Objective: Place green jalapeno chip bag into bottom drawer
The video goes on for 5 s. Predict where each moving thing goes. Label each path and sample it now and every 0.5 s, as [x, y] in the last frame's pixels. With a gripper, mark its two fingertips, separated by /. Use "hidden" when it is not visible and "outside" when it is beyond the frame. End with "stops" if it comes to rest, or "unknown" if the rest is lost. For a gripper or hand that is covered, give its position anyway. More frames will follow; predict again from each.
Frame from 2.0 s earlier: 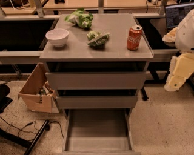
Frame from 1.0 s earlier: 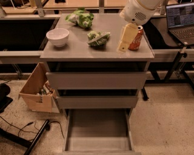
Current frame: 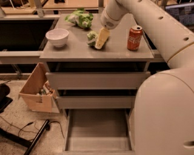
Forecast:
green jalapeno chip bag: [98, 39] [96, 39] [95, 39] [95, 38] [94, 36] [93, 21] [98, 8] [109, 6] [120, 4] [128, 2] [120, 9]
robot gripper: [98, 48]/[102, 22] [96, 49]/[100, 30] [96, 47]/[98, 36] [97, 43]/[98, 39] [95, 37]/[96, 34] [94, 22]/[95, 19] [99, 6]/[100, 2] outside outside outside outside

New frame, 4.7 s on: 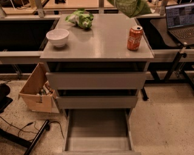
green jalapeno chip bag: [129, 2] [116, 12] [121, 34] [123, 66] [119, 83] [120, 87] [125, 101] [126, 111] [128, 120] [126, 120] [122, 121]
robot gripper: outside [118, 16]/[119, 11] [123, 41]/[124, 35] [124, 70]/[125, 66] [120, 88]/[122, 84] [120, 92]/[122, 88] [125, 105]/[126, 102] [126, 114]/[127, 111] [127, 124]/[128, 121] [126, 123]/[127, 120] [121, 122]/[122, 120]

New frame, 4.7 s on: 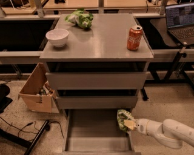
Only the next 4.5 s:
green jalapeno chip bag: [125, 120] [120, 121] [116, 124] [112, 128] [111, 129] [110, 130] [110, 134] [109, 136] stops
robot gripper: [124, 122]/[125, 120] [120, 123]/[121, 120] [116, 125]/[117, 123] [112, 129]/[113, 127] [110, 131]/[111, 128] [110, 131]/[111, 128] [108, 133]/[113, 127] [108, 134]/[115, 125] [111, 136]/[119, 125] [116, 140]/[123, 125]

